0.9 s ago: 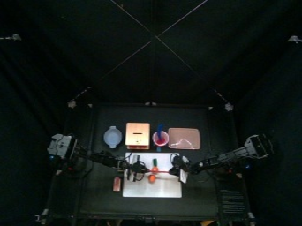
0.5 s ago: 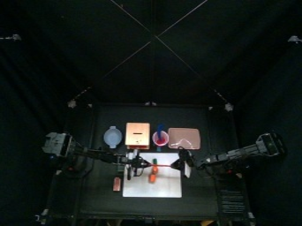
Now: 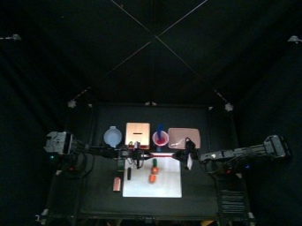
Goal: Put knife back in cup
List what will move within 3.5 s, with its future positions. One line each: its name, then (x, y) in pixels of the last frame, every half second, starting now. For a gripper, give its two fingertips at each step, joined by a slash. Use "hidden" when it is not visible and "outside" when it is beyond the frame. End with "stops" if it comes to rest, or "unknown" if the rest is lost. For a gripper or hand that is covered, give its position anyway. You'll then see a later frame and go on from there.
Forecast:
red plastic knife: (163, 156) (165, 152) (165, 149) (165, 145) (165, 140) (165, 138) stops
robot's left gripper: (153, 157)/(152, 161) (158, 156)/(158, 161) (160, 155)/(160, 162) (157, 148)/(157, 160) (149, 143)/(151, 154) (148, 142)/(149, 153) stops
robot's right gripper: (173, 155)/(173, 154) (170, 147)/(170, 147) (168, 146)/(168, 145) (169, 141)/(169, 141) (172, 137)/(172, 137) (172, 138)/(172, 137) (171, 138)/(171, 137) (169, 138)/(174, 130)

